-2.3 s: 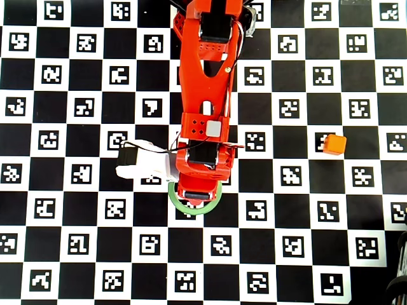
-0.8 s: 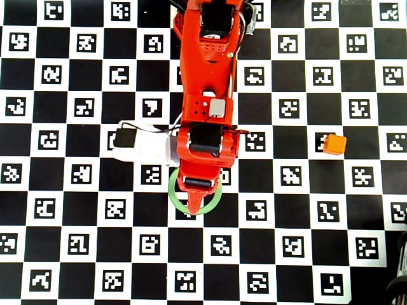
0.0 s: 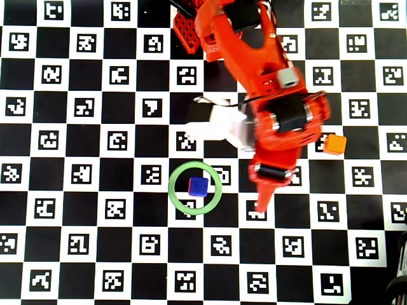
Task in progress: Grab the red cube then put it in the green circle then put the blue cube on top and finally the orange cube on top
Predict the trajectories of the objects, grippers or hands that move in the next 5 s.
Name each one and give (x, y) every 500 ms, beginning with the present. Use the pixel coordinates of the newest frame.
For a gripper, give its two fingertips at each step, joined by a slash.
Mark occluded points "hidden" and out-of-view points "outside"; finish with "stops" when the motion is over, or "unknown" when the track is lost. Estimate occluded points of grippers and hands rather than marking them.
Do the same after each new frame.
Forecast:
red robot gripper: (261, 210)/(268, 167) (318, 183)/(322, 141) (361, 166)/(360, 123) (367, 166)/(362, 123) (351, 171)/(349, 130) (339, 175)/(341, 134) (333, 179)/(337, 137) (335, 182)/(338, 139) (335, 183)/(339, 140) (331, 180)/(338, 139) (329, 179)/(337, 139)

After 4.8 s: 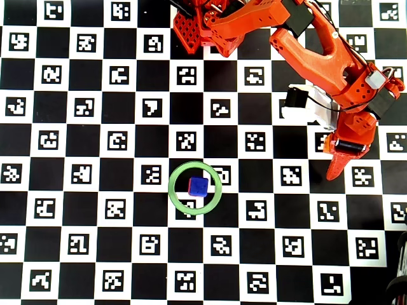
orange cube: (335, 144) (335, 144) (332, 146) (327, 147) hidden hidden hidden hidden hidden hidden hidden
red robot gripper: (329, 179)/(337, 139) (329, 178)/(337, 139) (331, 157)/(336, 139) (326, 158)/(331, 140) (300, 182)/(299, 164) (257, 193)/(255, 173) (205, 195)/(206, 174) (203, 196)/(204, 176) (202, 197)/(203, 176) (198, 197)/(199, 177) (198, 199)/(199, 179)

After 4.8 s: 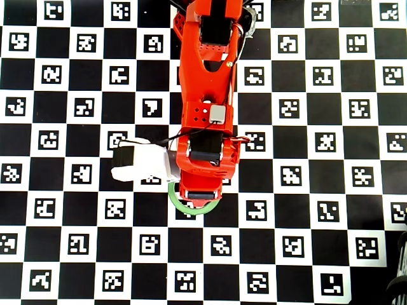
red robot gripper: (198, 199)/(200, 179) (198, 199)/(199, 179) (193, 196)/(195, 176) (194, 196)/(196, 176) (196, 196)/(198, 176) (198, 196)/(200, 176) (198, 196)/(200, 176) (198, 197)/(200, 176) (198, 202)/(200, 176) (197, 211)/(200, 176) (193, 201)/(198, 166)

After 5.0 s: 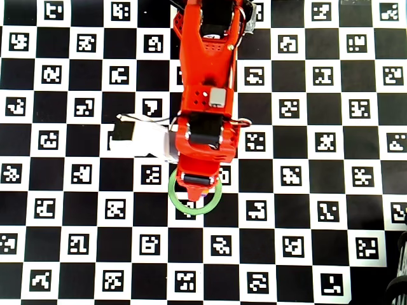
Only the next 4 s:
red robot gripper: (193, 201)/(198, 166) (178, 167)/(186, 140) (169, 148)/(174, 121) (191, 132)/(184, 121) (218, 112)/(212, 108) (212, 110)/(207, 106) stops

